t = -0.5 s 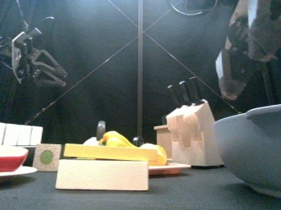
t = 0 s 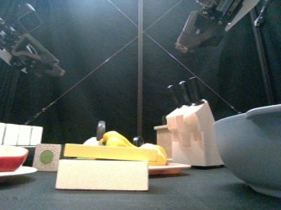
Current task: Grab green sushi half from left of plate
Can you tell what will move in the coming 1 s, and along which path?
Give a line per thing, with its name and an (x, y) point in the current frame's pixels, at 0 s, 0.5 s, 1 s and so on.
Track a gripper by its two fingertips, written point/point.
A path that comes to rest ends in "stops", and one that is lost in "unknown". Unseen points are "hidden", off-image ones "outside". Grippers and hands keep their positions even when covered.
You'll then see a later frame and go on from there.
left gripper: (58, 62)/(64, 73) (39, 87)/(62, 102) (43, 122)/(64, 132)
right gripper: (184, 51)/(177, 46) (155, 56)/(162, 23) (165, 32)/(162, 28)

